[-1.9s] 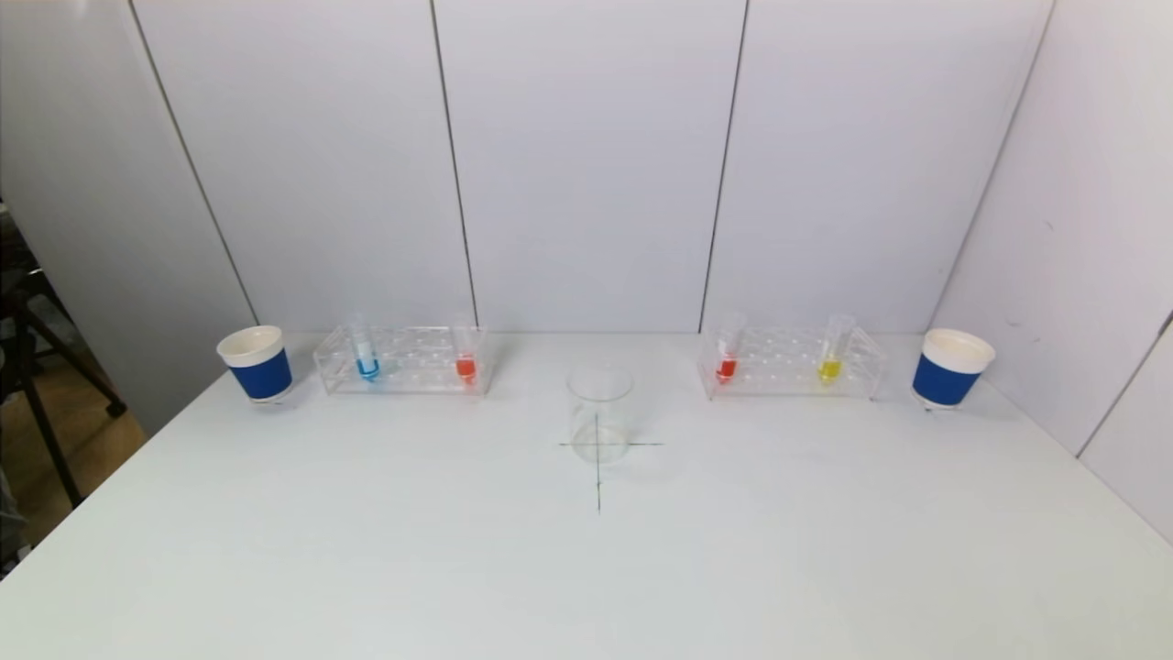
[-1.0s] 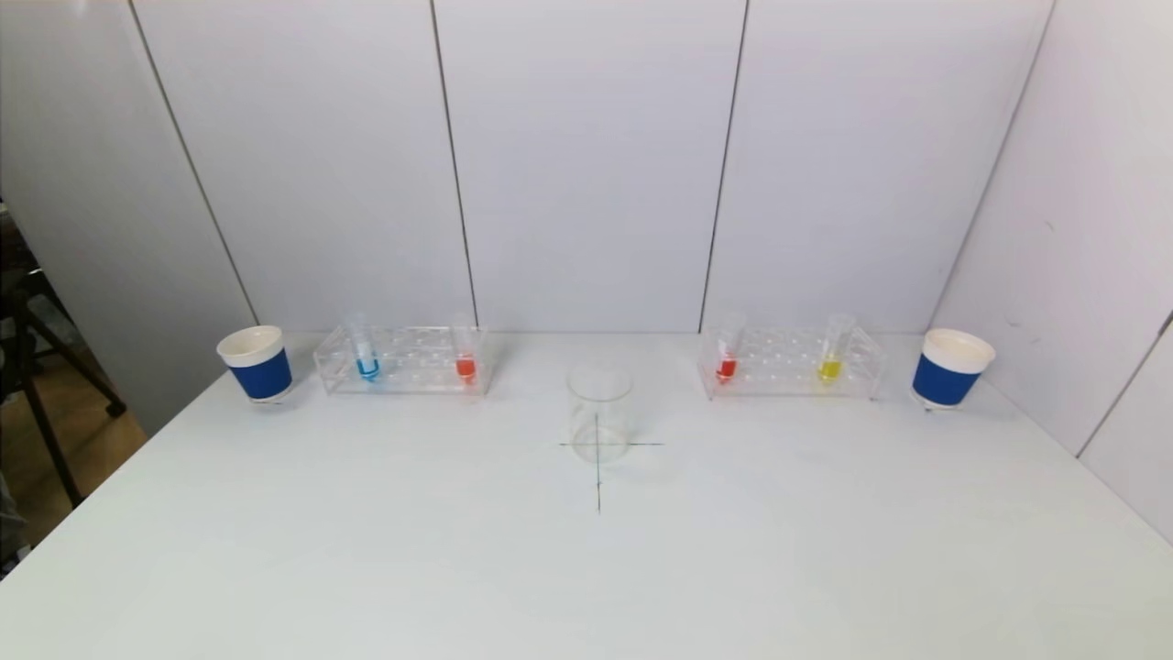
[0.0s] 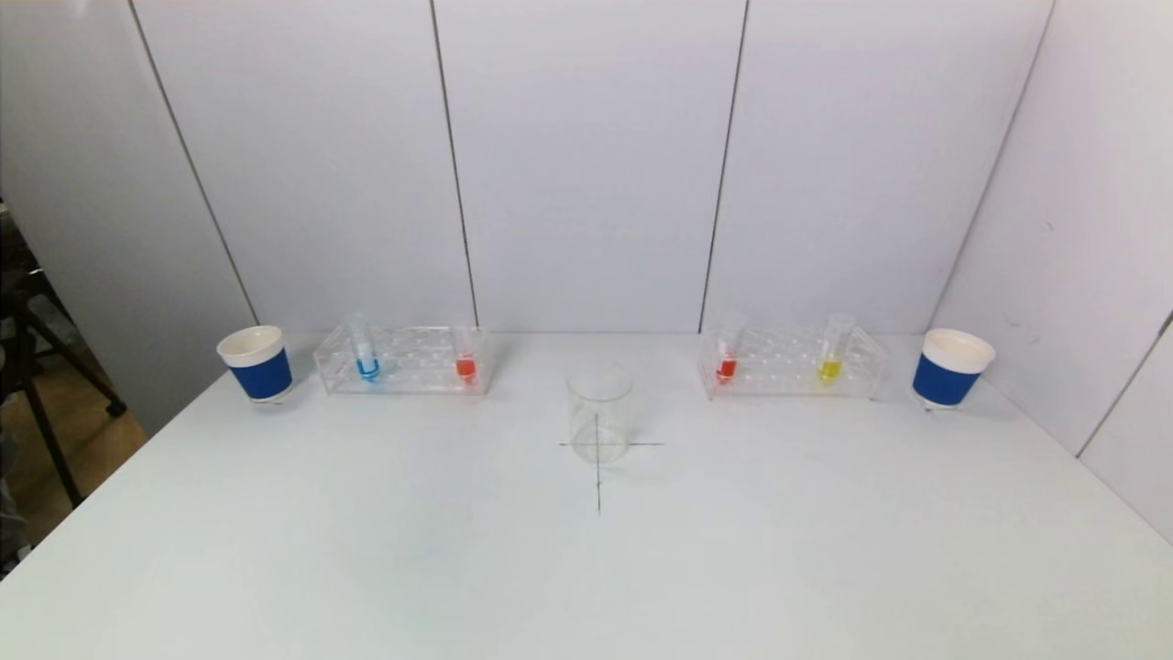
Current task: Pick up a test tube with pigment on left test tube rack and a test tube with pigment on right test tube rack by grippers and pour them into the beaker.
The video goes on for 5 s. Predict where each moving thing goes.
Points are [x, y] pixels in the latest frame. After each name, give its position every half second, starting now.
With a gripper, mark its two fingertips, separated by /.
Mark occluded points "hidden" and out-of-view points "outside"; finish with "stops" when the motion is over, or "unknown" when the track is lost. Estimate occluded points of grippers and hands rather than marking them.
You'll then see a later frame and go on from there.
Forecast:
robot's left gripper: outside [84, 336]/[209, 351] [235, 329]/[334, 342] [343, 338]/[425, 349] [387, 339]/[460, 348] [402, 333]/[472, 340] [409, 332]/[478, 339] [415, 325]/[482, 331] stops

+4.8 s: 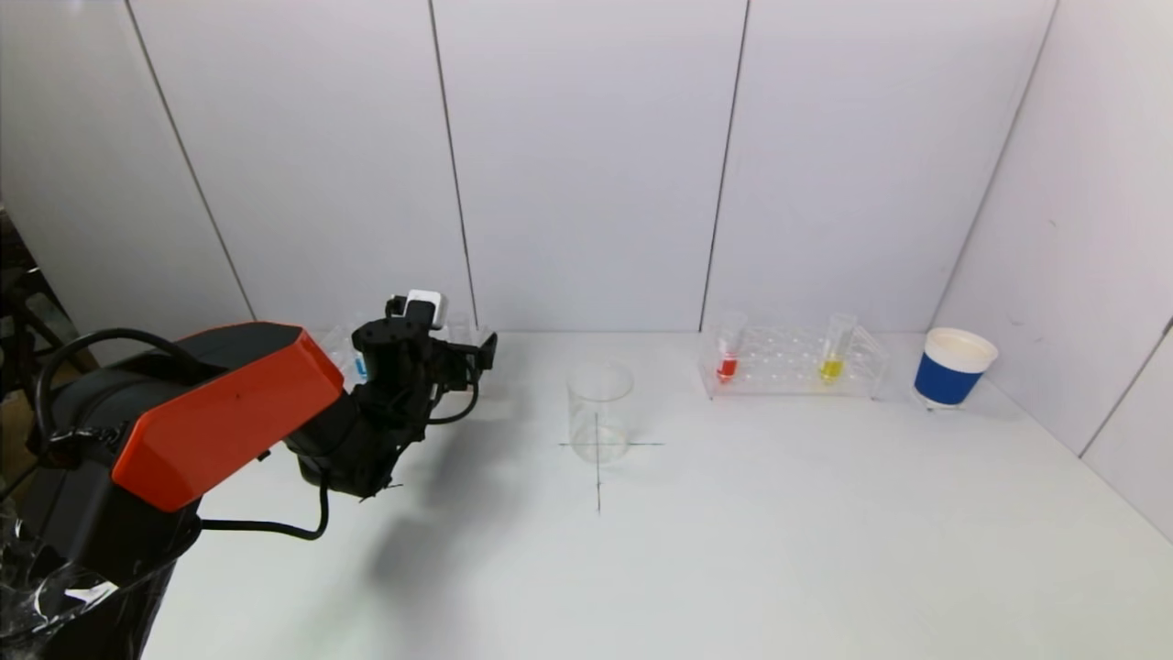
test tube with orange-red liquid: [466, 352] [466, 352] [466, 352] [466, 352] [466, 352] [465, 352] [465, 351] [464, 350] [464, 350] [464, 350] [454, 307]
robot's left gripper: [423, 322]/[488, 328] [424, 323]/[489, 328] [426, 321]/[491, 326] [425, 316]/[491, 322] [424, 315]/[490, 322] [425, 314]/[490, 320] [425, 314]/[490, 320] [444, 316]/[471, 318] [450, 317]/[465, 318] [450, 317]/[465, 319] [443, 295]/[459, 296]

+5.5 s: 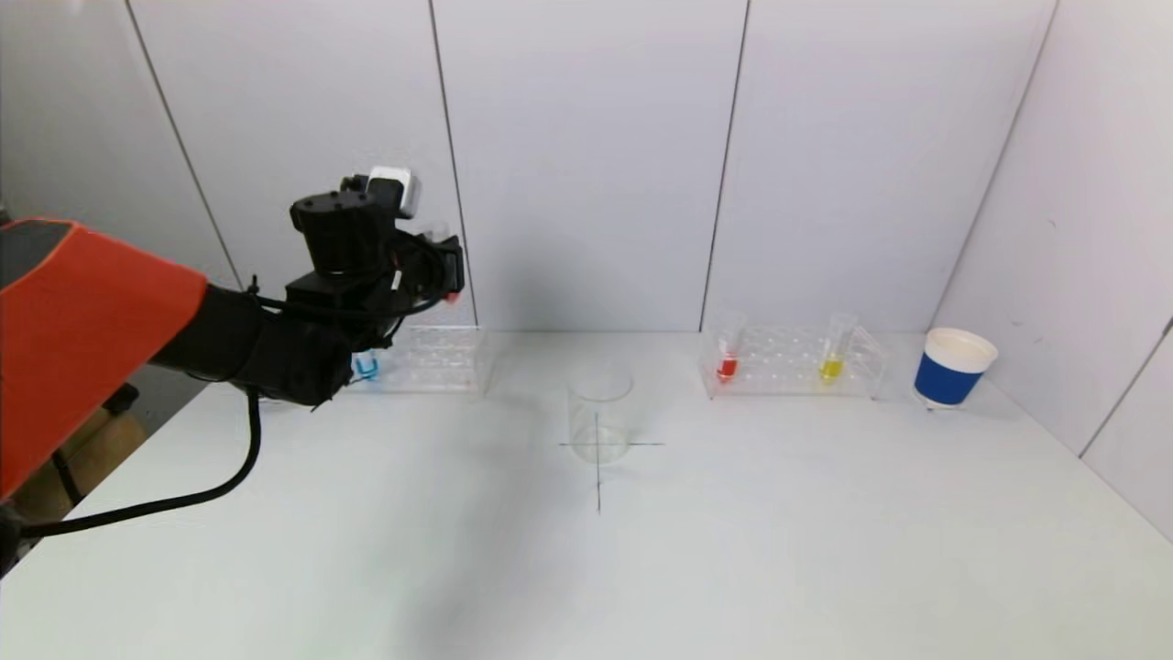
test tube with orange-red liquid: [444, 264] [444, 192] [491, 195] [542, 204] [572, 248] [583, 269] [583, 268] [585, 285] [586, 303] stops
robot's left gripper: [428, 225]/[445, 226] [428, 144]/[446, 145] [484, 140]/[500, 147] [546, 157]/[558, 168] [590, 216]/[595, 231] [596, 249]/[598, 268] [594, 249]/[595, 269] [599, 263]/[599, 282] [597, 281]/[595, 300] [597, 296]/[594, 313] [595, 298]/[592, 314]

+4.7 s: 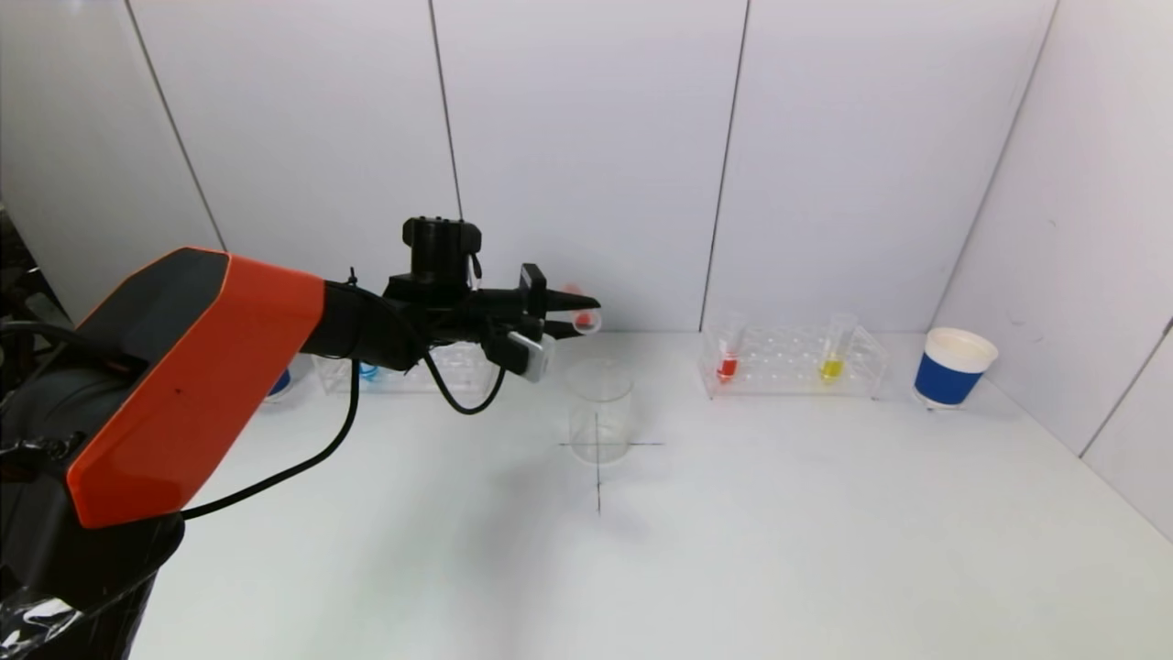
test tube with orange-red liquid: [579, 308] [579, 308] [580, 304] [581, 300] [581, 296] [581, 290] [576, 263] [571, 236] [529, 218] [432, 214] [335, 209]
robot's left gripper: [597, 298]/[593, 314] [596, 299]/[591, 314] [595, 298]/[591, 312] [599, 294]/[593, 308] [598, 287]/[593, 301] [602, 288]/[597, 302] [605, 286]/[600, 300] [601, 244]/[601, 262] [556, 185]/[564, 202] [455, 148]/[470, 157] [318, 160]/[337, 163]

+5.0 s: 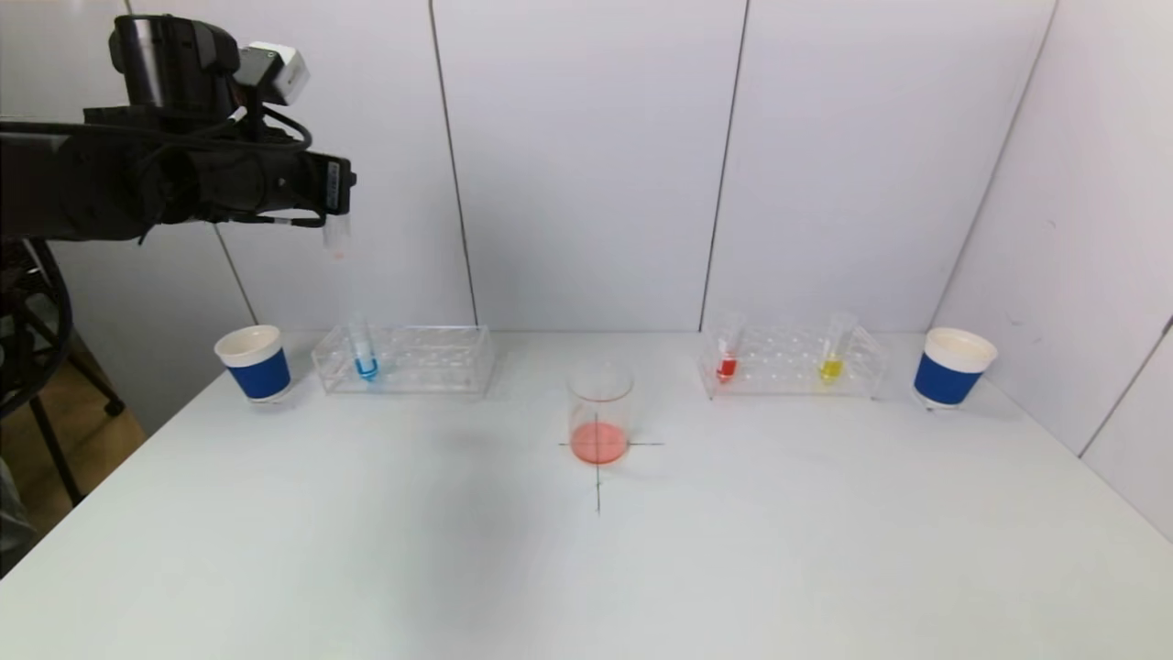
test tube with orange-red liquid: [335, 209] [253, 225] [216, 258] [229, 288] [239, 307] [248, 325] [251, 335] [252, 339] [252, 341] [253, 346] [254, 352]
robot's left gripper: [318, 160]/[337, 163] [221, 174]/[243, 176] [193, 210]/[215, 210] [202, 246]/[222, 246] [216, 275]/[235, 275] [226, 290]/[245, 289] [231, 302]/[249, 301] [229, 306]/[247, 305] [219, 302]/[250, 300] [196, 303]/[272, 298] [194, 277]/[278, 274]

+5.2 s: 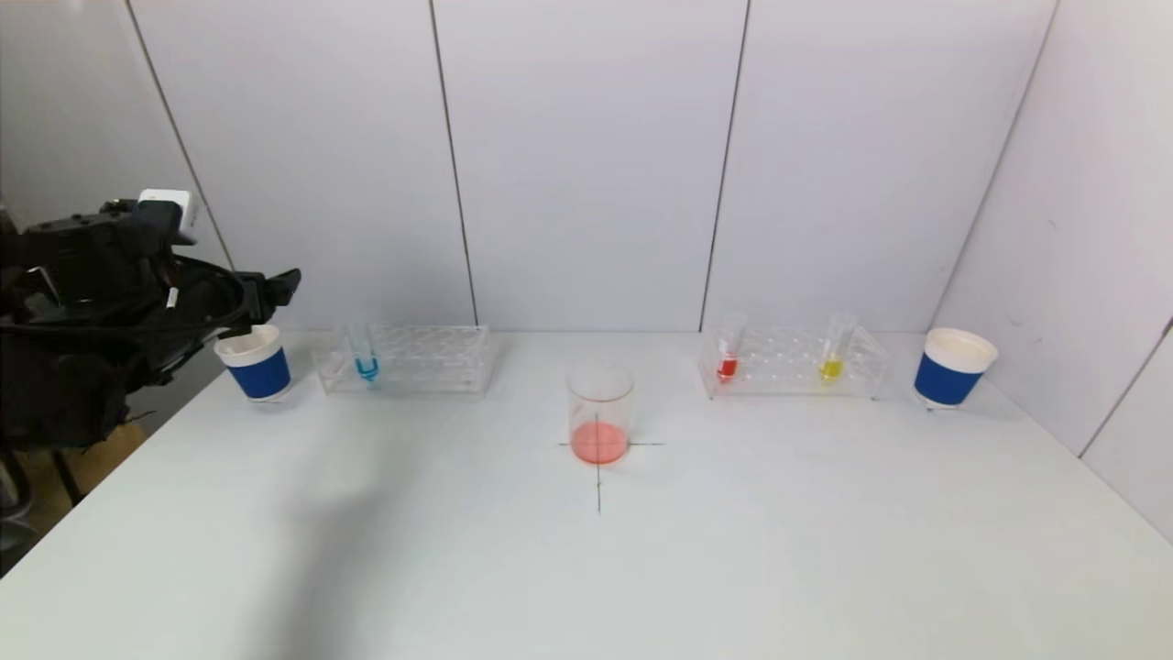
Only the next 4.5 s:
robot's left gripper: [194, 265]/[284, 264] [139, 281]/[258, 290] [23, 387]/[172, 398] outside/[96, 575] outside outside outside stops

